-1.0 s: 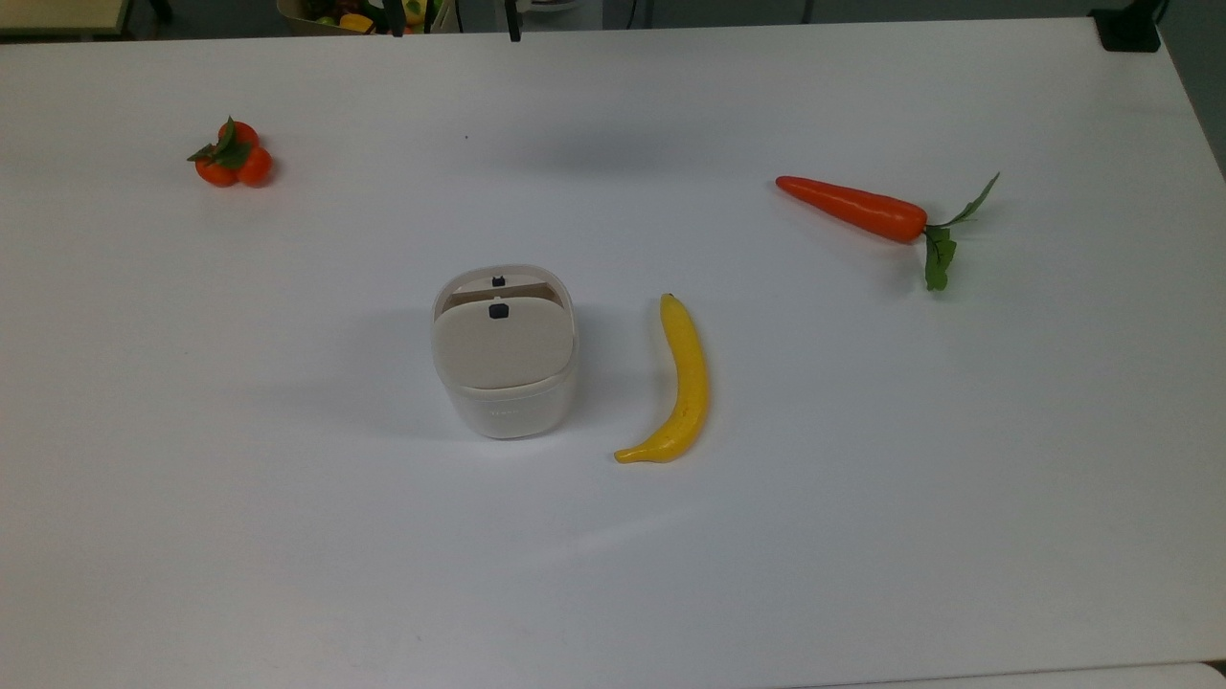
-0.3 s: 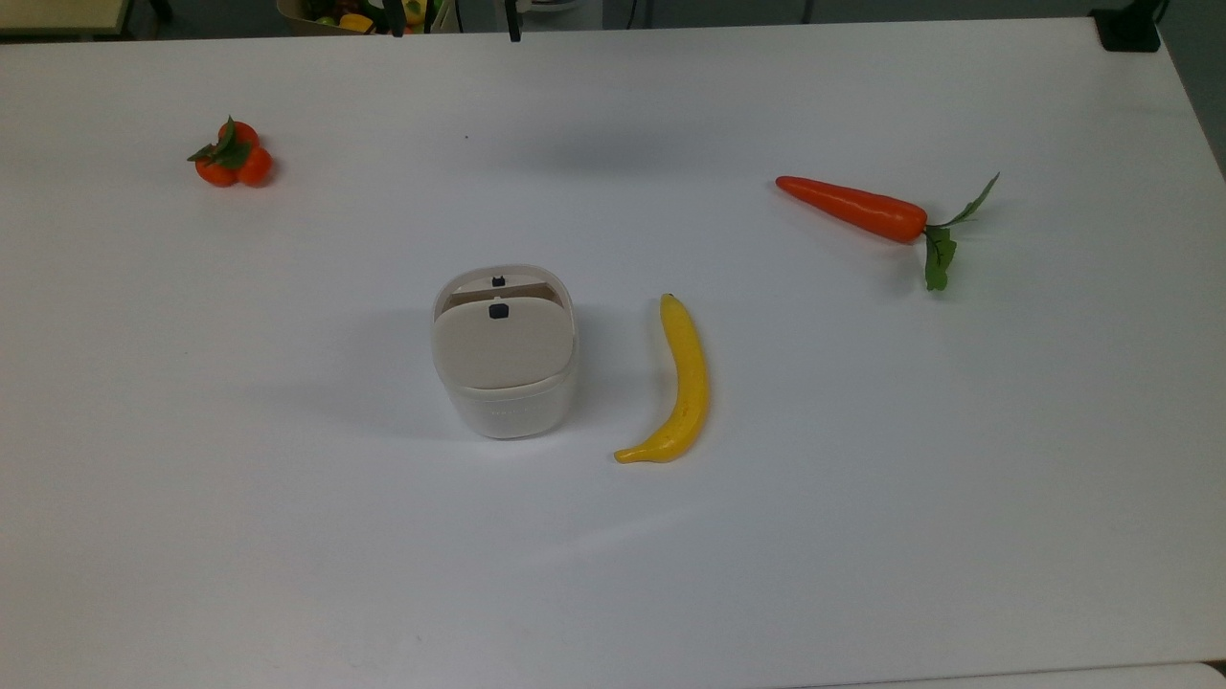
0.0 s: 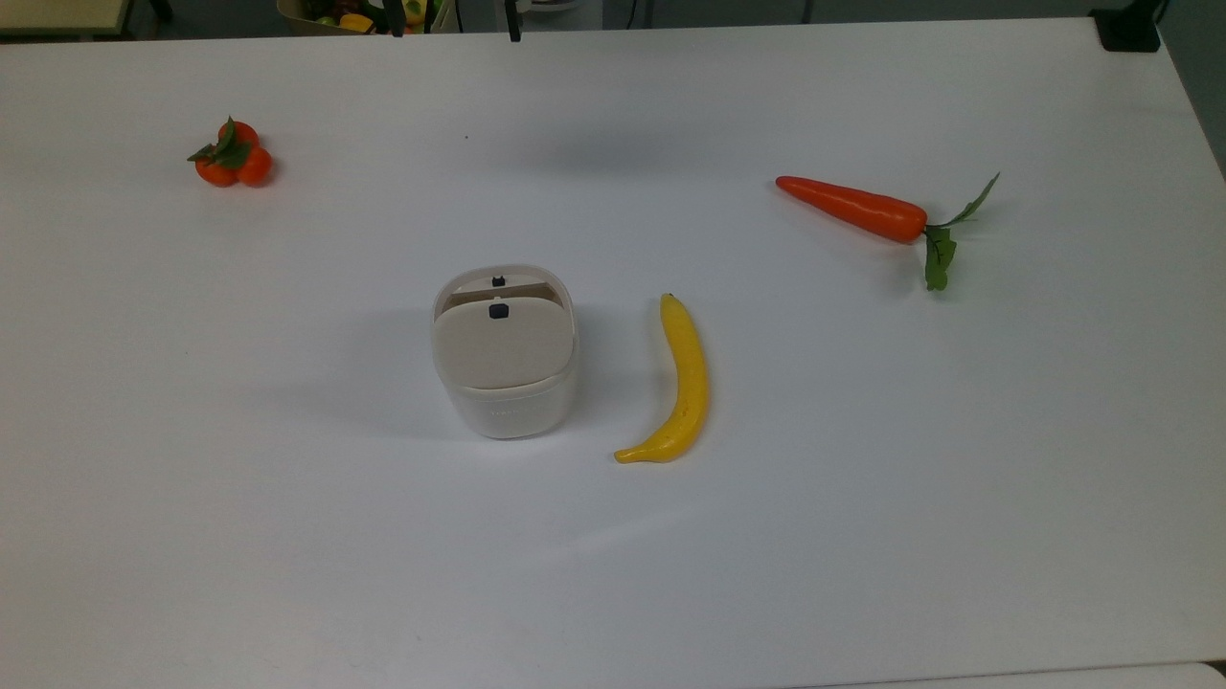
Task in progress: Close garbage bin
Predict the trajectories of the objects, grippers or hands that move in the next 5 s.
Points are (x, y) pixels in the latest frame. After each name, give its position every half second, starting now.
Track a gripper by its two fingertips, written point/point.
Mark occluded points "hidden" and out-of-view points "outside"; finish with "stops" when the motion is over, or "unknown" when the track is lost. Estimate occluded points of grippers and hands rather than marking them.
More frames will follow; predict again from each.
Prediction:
gripper: (406, 32)/(513, 35) (406, 32)/(513, 36) (438, 49)/(485, 49) (467, 55)/(468, 55) (468, 63)/(470, 63) (452, 140)/(454, 140) (435, 190)/(436, 190) (429, 277)/(430, 277) (451, 332)/(452, 332) (462, 340)/(463, 340) (474, 323)/(475, 323)

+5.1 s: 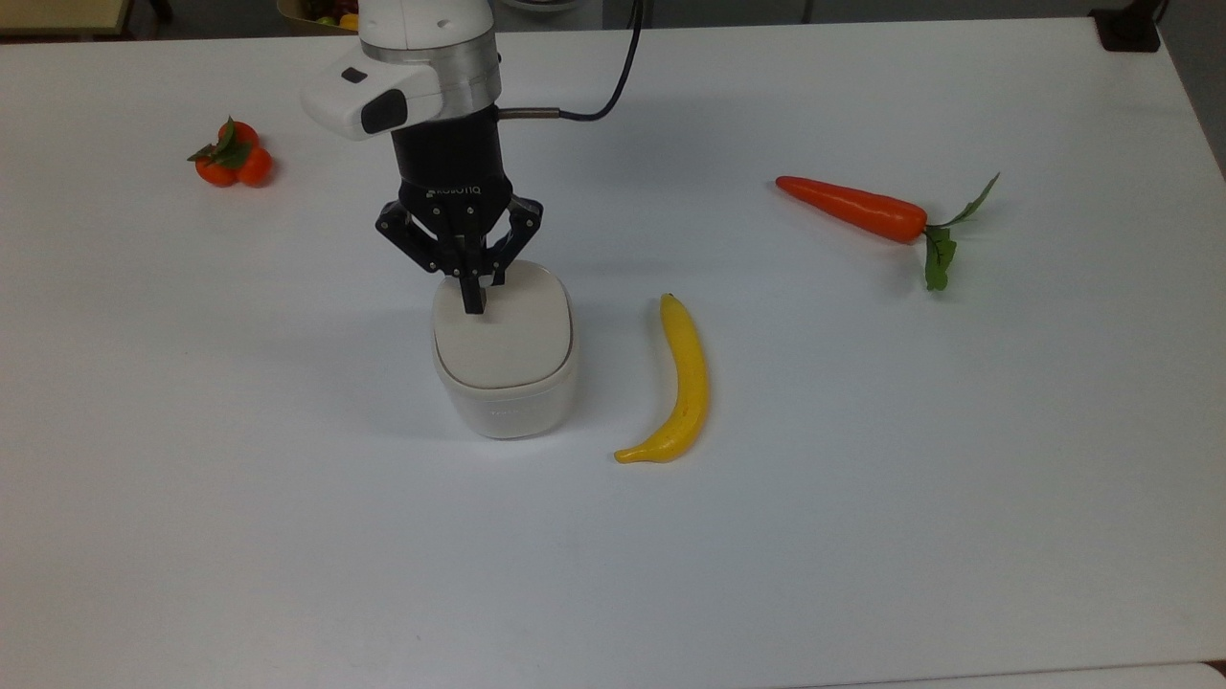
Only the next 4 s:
gripper: (477, 312)/(478, 312) (482, 288)/(483, 288) (488, 287)/(489, 287) (491, 291)/(492, 290) (490, 291)/(491, 291) (490, 290)/(491, 290) (482, 246)/(486, 245) (426, 149)/(493, 143) (405, 53)/(510, 51)

